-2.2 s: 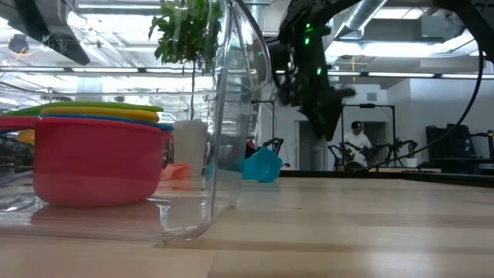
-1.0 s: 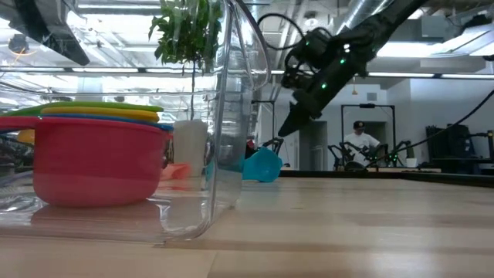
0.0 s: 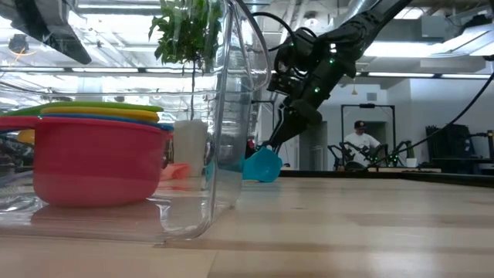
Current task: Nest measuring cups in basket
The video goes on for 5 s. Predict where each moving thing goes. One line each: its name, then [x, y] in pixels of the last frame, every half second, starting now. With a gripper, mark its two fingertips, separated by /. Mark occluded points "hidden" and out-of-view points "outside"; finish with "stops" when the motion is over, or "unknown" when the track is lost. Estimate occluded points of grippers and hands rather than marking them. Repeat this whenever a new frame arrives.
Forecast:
teal measuring cup: [255, 165] [255, 165] [244, 173] [240, 175] [240, 175] [240, 175] [240, 175] [240, 175] [242, 176] [246, 176] [249, 157]
robot's right gripper: [269, 145]/[268, 143] [267, 143]/[266, 141] [258, 166]/[257, 162] [250, 144]/[249, 144] [222, 120]/[229, 124] [211, 136]/[220, 137] [215, 174]/[228, 172] [209, 176]/[225, 175] [198, 183]/[215, 183] [199, 191]/[213, 190] [200, 172]/[210, 172]

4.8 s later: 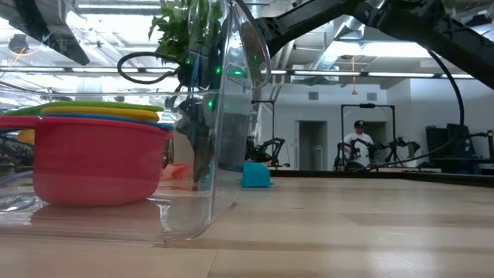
teal measuring cup: [248, 175] [251, 131] [256, 87] [261, 45] [237, 17] [170, 8] [127, 21] [111, 22] [104, 21] [97, 26] [95, 29]
robot's left gripper: [88, 63]/[87, 63] [87, 63]/[86, 63] [84, 65]/[83, 65] [80, 67]/[79, 68] [80, 68]/[78, 68] [86, 64]/[84, 64] [86, 64]/[84, 64] [102, 48]/[101, 46] [98, 14]/[93, 7] [97, 1]/outside outside
robot's right gripper: [200, 185]/[209, 184] [204, 134]/[212, 136] [174, 90]/[180, 94] outside outside outside outside outside outside outside outside

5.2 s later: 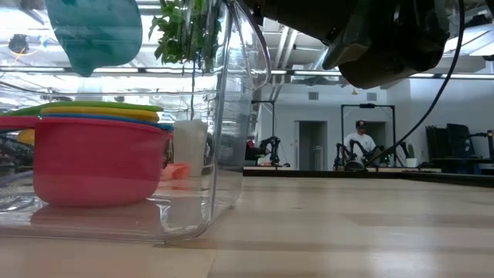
teal measuring cup: [95, 30] [94, 30] [100, 35] [73, 41] [36, 47] [57, 51] [82, 55] [105, 62] [110, 84] [116, 107] [118, 117]
robot's left gripper: outside outside [145, 2]/outside [124, 10]/outside [107, 19]/outside [124, 21]/outside [148, 15]/outside [170, 46]/[154, 21] [168, 53]/[149, 24] [144, 40]/outside [74, 37]/[42, 14]

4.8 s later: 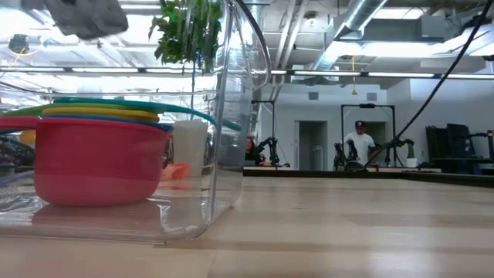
teal measuring cup: [118, 117] [118, 117] [117, 117] [117, 117] [117, 117] [117, 117] [117, 116] [123, 114] [132, 117] [141, 118] [158, 120]
clear plastic basket: [116, 124] [116, 124] [118, 124] [118, 124] [118, 124] [118, 124] [120, 124] [128, 124] [136, 124] [148, 124] [178, 125]
red measuring cup: [94, 160] [94, 160] [93, 160] [93, 160] [93, 160] [93, 160] [95, 160] [101, 160] [108, 160] [119, 160] [147, 160]
blue measuring cup: [97, 149] [97, 149] [96, 149] [96, 149] [96, 149] [96, 149] [97, 149] [103, 149] [111, 149] [121, 149] [148, 149]
yellow measuring cup: [96, 139] [96, 139] [95, 139] [95, 139] [95, 139] [95, 139] [96, 139] [102, 139] [110, 139] [121, 139] [150, 139]
green measuring cup: [95, 127] [95, 127] [94, 127] [94, 127] [94, 127] [94, 127] [95, 127] [101, 128] [108, 128] [119, 128] [148, 129]
robot's left gripper: [69, 34]/outside [64, 42]/[36, 28] outside outside outside outside outside [4, 128]/outside [9, 130]/outside [18, 122]/outside [37, 110]/outside
robot's right gripper: outside outside outside outside [173, 0]/[173, 1] [169, 13]/[170, 14] [195, 57]/[196, 57] [200, 119]/[200, 119] [206, 108]/[207, 108] [213, 118]/[214, 118] [132, 73]/[134, 75]

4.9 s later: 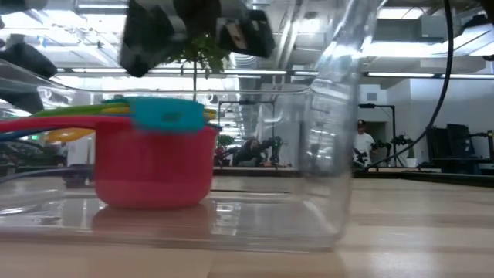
teal measuring cup: [157, 120] [163, 120] [166, 119] [152, 120] [133, 121] [133, 121] [133, 121] [134, 122] [136, 127] [132, 124] [128, 121]
robot's left gripper: [39, 110]/[1, 95] [31, 113]/outside [29, 114]/outside [31, 112]/outside [31, 112]/outside [27, 113]/outside [28, 114]/outside stops
robot's right gripper: [134, 74]/[140, 78] [210, 61]/[213, 63] [260, 119]/[261, 120] [182, 110]/[186, 112] [203, 121]/[206, 123] [188, 70]/[189, 71] [166, 92]/[166, 92] [162, 120]/[164, 121] [144, 148]/[147, 149] [143, 127]/[145, 128] [178, 57]/[180, 58]

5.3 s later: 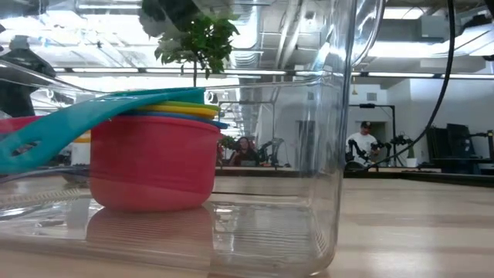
teal measuring cup: [125, 120] [125, 120] [125, 120] [125, 120] [123, 119] [121, 119] [121, 120] [125, 102] [130, 79] [126, 69] [134, 69]
robot's right gripper: [149, 29]/[154, 37] [151, 60]/[153, 67] [144, 51]/[146, 61] [147, 86]/[149, 91] [151, 94]/[153, 97] [154, 94]/[155, 97] [158, 97]/[158, 97] [161, 82]/[161, 82] [168, 59]/[169, 60] [176, 63]/[176, 63] [189, 64]/[192, 65]

